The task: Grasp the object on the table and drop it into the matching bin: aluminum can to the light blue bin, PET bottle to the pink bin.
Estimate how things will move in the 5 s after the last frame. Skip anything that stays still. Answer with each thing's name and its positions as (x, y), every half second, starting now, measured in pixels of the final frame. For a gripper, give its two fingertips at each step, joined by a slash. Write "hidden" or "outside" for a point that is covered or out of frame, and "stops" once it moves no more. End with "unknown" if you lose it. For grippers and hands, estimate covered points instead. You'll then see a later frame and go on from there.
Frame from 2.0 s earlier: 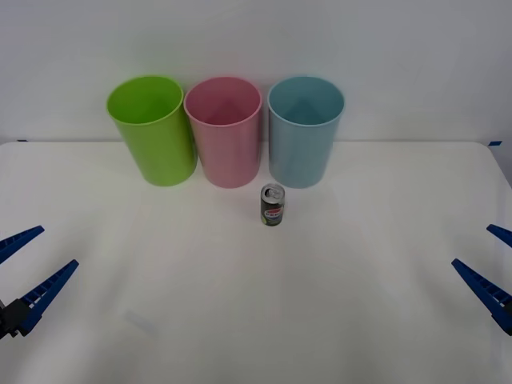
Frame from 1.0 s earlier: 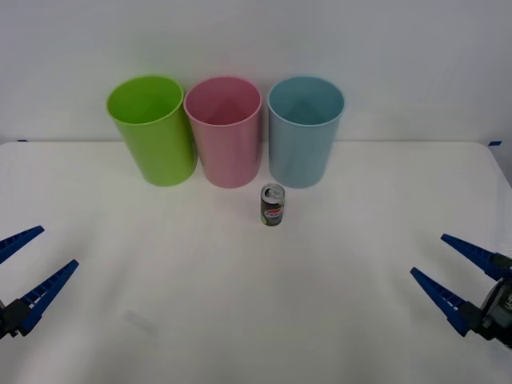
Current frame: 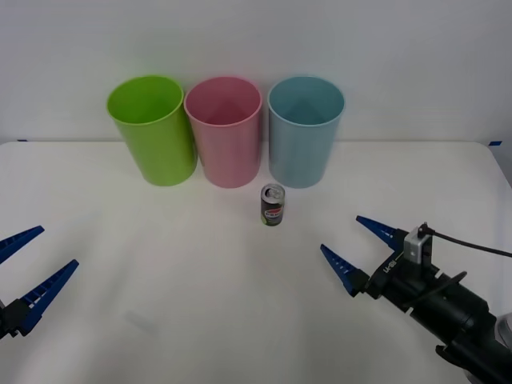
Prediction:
black Pepsi can: (273, 205) (273, 205) (273, 205) (273, 205) (273, 205) (273, 205) (278, 205) (283, 204) (294, 202) (322, 196) (350, 159)
robot's right gripper: (326, 244)/(359, 218) (290, 233)/(322, 209) (269, 222)/(302, 200) (255, 215)/(289, 194) (244, 209)/(279, 189) (245, 208)/(277, 189) (259, 199)/(265, 196) (262, 196)/(265, 195) (281, 194)/(283, 192) (304, 188)/(307, 187) (335, 149)/(338, 147)

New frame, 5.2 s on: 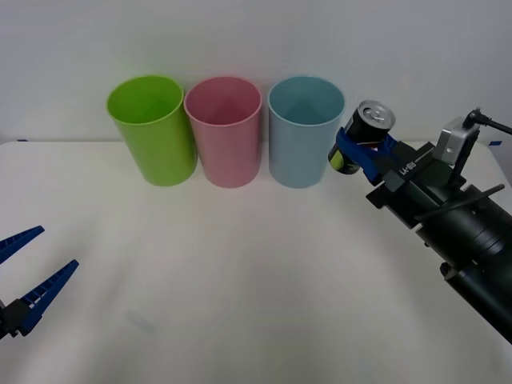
black Pepsi can: (362, 138) (356, 96) (340, 75) (321, 64) (314, 63) hidden hidden hidden hidden hidden hidden
robot's right gripper: (344, 124)/(347, 122) (342, 80)/(345, 79) (331, 54)/(334, 54) (310, 47)/(313, 47) (302, 52)/(306, 51) (288, 54)/(321, 49) (292, 63)/(333, 54) (313, 91)/(352, 75) (342, 148)/(380, 124) (370, 221)/(409, 185) (392, 270)/(430, 231)

